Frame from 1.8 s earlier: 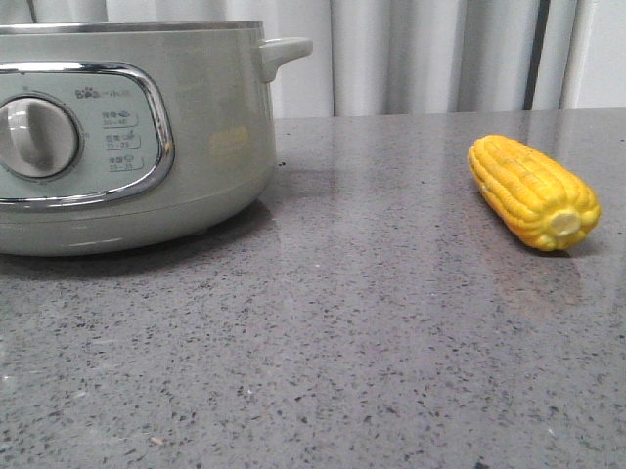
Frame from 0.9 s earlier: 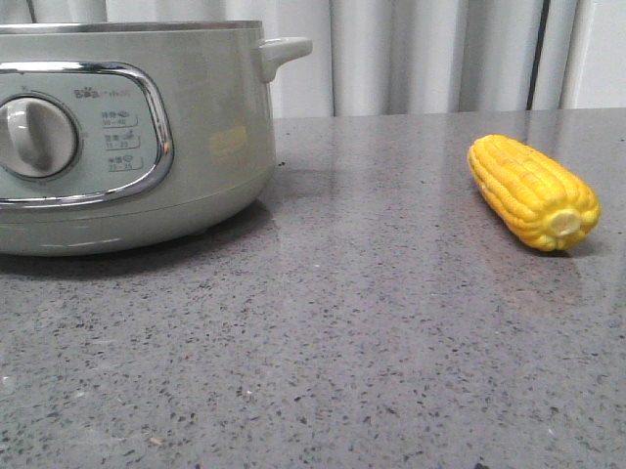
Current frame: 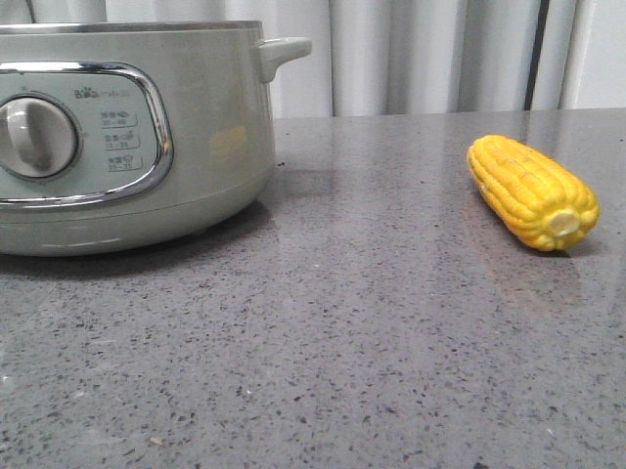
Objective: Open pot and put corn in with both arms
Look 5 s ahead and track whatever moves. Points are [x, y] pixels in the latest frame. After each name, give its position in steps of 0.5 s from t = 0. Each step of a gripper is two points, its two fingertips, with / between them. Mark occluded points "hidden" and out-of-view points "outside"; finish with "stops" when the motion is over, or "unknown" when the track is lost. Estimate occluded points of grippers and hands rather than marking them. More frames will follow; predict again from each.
yellow corn cob: [532, 193] [532, 193] [521, 154] [507, 103] [493, 52] hidden [108, 19] hidden hidden hidden hidden
right gripper: outside outside outside outside [465, 36]/[536, 23] outside [61, 31]/[135, 29] outside outside outside outside

